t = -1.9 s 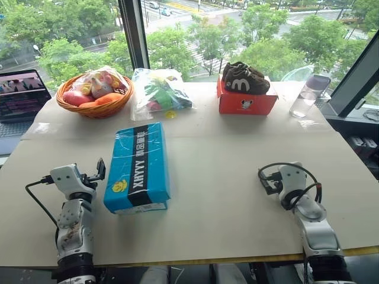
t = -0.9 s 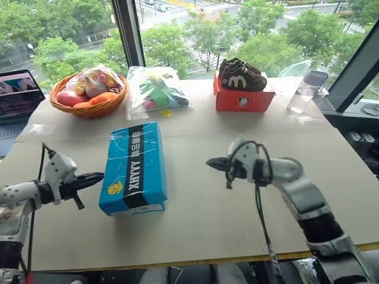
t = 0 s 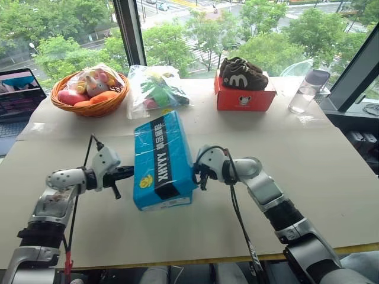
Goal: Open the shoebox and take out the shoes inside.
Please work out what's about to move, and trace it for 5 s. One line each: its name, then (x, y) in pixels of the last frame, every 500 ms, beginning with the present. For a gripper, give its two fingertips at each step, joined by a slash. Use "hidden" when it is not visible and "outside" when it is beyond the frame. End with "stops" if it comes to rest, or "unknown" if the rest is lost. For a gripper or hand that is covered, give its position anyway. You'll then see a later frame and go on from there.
blue shoebox: (163, 162) (187, 158) (187, 158) (187, 158) (187, 158) (186, 158) (184, 156) (182, 155) (168, 150) (156, 163) (154, 165)
left gripper: (137, 171)/(136, 167) (160, 166)/(159, 163) (160, 169)/(159, 166) (157, 177)/(157, 174) (155, 185)/(154, 183) (141, 185)/(140, 183) (107, 168)/(106, 166) (101, 177)/(99, 175) (88, 172)/(86, 170) (80, 159)/(78, 157) (110, 153)/(109, 151)
right gripper: (188, 170)/(188, 167) (211, 166)/(212, 164) (212, 167)/(213, 165) (212, 167)/(212, 164) (212, 166)/(212, 163) (209, 160)/(209, 158) (207, 155)/(207, 152) (204, 153)/(204, 150) (154, 124)/(154, 121) (150, 141)/(151, 139) (167, 144)/(168, 142)

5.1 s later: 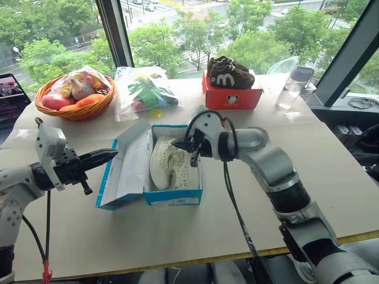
white child's shoe: (164, 161) (164, 161) (164, 161) (164, 161) (164, 161) (164, 161) (164, 161) (164, 161) (162, 160) (159, 156) (157, 137)
left gripper: (118, 153)/(117, 150) (118, 153)/(117, 151) (126, 153)/(124, 150) (135, 166)/(134, 164) (141, 166)/(140, 163) (148, 169)/(147, 167) stops
right gripper: (171, 144)/(172, 141) (174, 162)/(183, 137) (172, 170)/(177, 143) (173, 178)/(176, 152) (174, 179)/(176, 154) (180, 166)/(183, 142) (176, 170)/(178, 147) (168, 158)/(172, 138) (168, 151)/(169, 148) (165, 143)/(166, 141) (165, 125)/(166, 122)

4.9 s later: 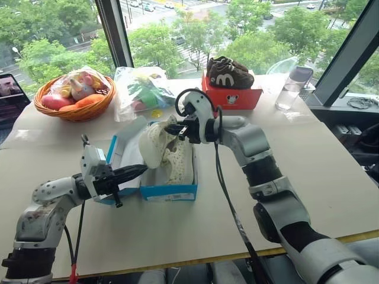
white child's shoe: (156, 142) (159, 118) (185, 112) (242, 122) (255, 138) (256, 146) stops
left gripper: (148, 168)/(147, 166) (148, 167)/(146, 165) (148, 166)/(147, 164) (150, 164)/(149, 161) (151, 164)/(150, 161) (151, 164)/(150, 161) (145, 159)/(144, 157) stops
right gripper: (164, 130)/(165, 127) (169, 105)/(170, 103) (195, 99)/(196, 97) (250, 112)/(251, 109) (258, 132)/(260, 129) (260, 133)/(268, 118) (216, 139)/(224, 112) (168, 167)/(172, 143) (170, 165)/(174, 147) (172, 158)/(173, 154) (171, 155)/(172, 152)

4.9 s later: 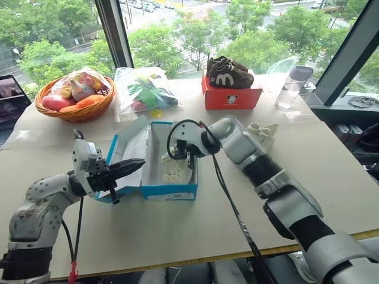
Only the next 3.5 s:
white child's shoe: (178, 160) (170, 149) (163, 139) (205, 95) (262, 105) (283, 146) (289, 165) (293, 169)
left gripper: (146, 162)/(144, 159) (146, 161)/(145, 159) (147, 161)/(146, 159) (147, 161)/(146, 159) (148, 162)/(147, 160) (148, 161)/(147, 159) (149, 161)/(147, 159) (140, 156)/(139, 154)
right gripper: (172, 158)/(173, 154) (168, 143)/(169, 140) (164, 128)/(165, 126) (213, 85)/(214, 82) (271, 97)/(273, 94) (289, 141)/(290, 139) (297, 166)/(303, 154) (270, 145)/(284, 133)

